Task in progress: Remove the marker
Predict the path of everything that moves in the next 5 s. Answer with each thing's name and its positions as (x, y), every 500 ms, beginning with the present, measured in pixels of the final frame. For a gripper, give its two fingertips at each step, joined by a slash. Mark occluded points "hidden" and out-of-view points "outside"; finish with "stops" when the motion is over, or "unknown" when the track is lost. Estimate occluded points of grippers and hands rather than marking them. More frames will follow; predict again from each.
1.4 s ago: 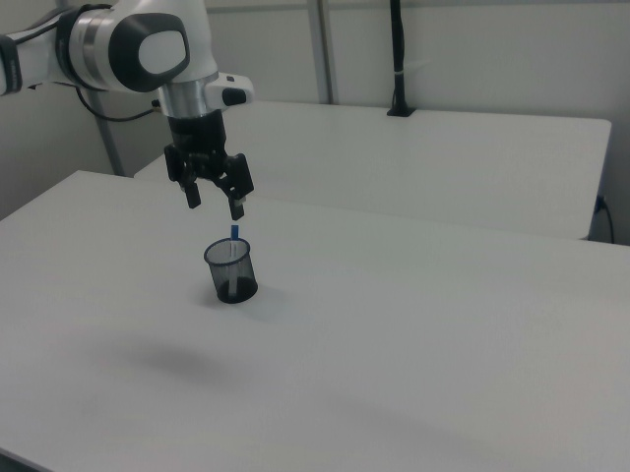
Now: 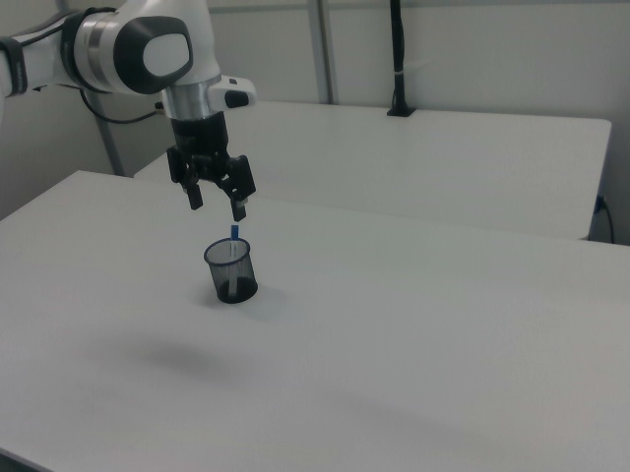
blue and white marker: (233, 261) (233, 261) (233, 261) (233, 261) (233, 261) (233, 261) (231, 255) (227, 226) (223, 198) (163, 222) (127, 264)
gripper: (240, 218)/(201, 208) (252, 218)/(213, 208) (268, 226)/(233, 218) (242, 225)/(211, 218) (243, 227)/(216, 223) (243, 230)/(227, 228) (242, 229)/(236, 229) (246, 209)/(240, 209) (236, 158)/(230, 158) (184, 186)/(178, 184) (130, 249)/(124, 247)

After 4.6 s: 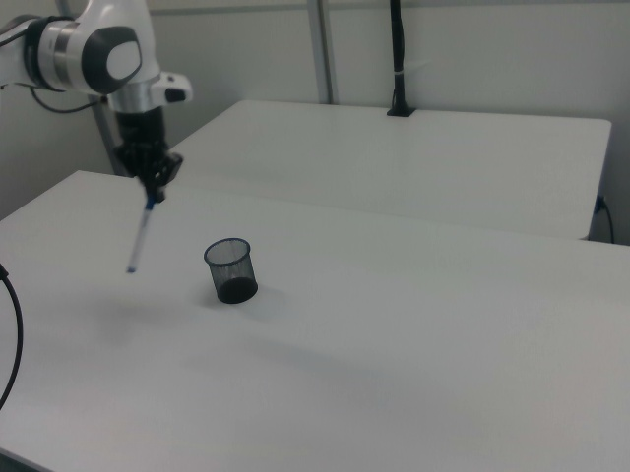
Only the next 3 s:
blue and white marker: (142, 233) (122, 276) (103, 318) (113, 325) stops
gripper: (161, 201)/(154, 199) (128, 269)/(122, 268) (124, 295)/(118, 294) (140, 295)/(117, 288) (161, 257)/(128, 250) (207, 201)/(168, 193) (233, 202)/(194, 190)

